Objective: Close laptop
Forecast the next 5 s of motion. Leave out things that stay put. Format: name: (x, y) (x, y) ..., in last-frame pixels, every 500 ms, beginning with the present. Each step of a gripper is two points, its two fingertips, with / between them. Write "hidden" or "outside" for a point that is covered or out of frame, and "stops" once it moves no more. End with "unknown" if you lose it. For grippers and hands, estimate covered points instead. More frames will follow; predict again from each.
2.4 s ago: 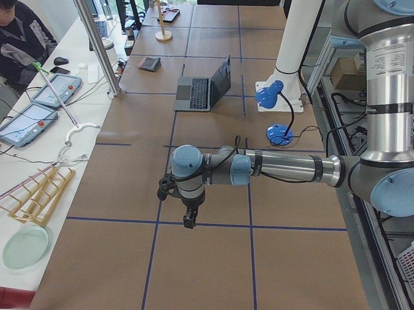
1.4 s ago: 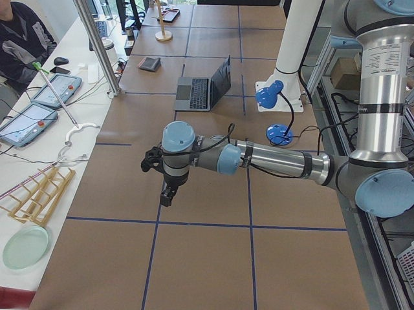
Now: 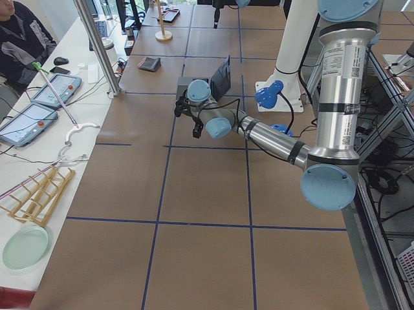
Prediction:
grey laptop: (204, 90) (204, 90) (204, 90) (204, 90) (204, 90) (204, 90) (203, 89) (203, 89) (200, 89) (197, 88) (195, 89)
robot's left gripper: (199, 135)/(204, 119) (217, 113)/(221, 96) (230, 105)/(234, 93) (235, 99)/(236, 97) (231, 95)/(232, 95) (235, 94)/(235, 94) (235, 88)/(235, 88) (231, 88)/(231, 87) (221, 86)/(221, 86) (211, 87)/(211, 86) (200, 90)/(200, 90)
robot's right gripper: (216, 28)/(216, 26) (226, 38)/(225, 38) (233, 50)/(232, 50) (236, 57)/(236, 57) (234, 59)/(234, 59) (233, 60)/(233, 60) (233, 60)/(233, 60) (231, 59)/(231, 59) (224, 57)/(224, 57) (215, 55)/(215, 55) (202, 57)/(202, 57)

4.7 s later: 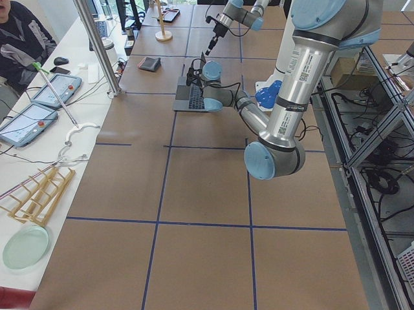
robot's left gripper: (206, 88)/(206, 88) (197, 92)/(197, 92) (191, 102)/(191, 102) (191, 109)/(191, 109) (183, 121)/(185, 111) (172, 140)/(179, 128) (172, 182)/(180, 164) (193, 210)/(197, 189) stops
robot's right gripper: (209, 55)/(209, 55) (198, 62)/(198, 62) (194, 74)/(194, 74) (193, 76)/(193, 76) (186, 62)/(190, 58) (192, 35)/(193, 29) (203, 9)/(200, 3) (214, 6)/(211, 1) stops

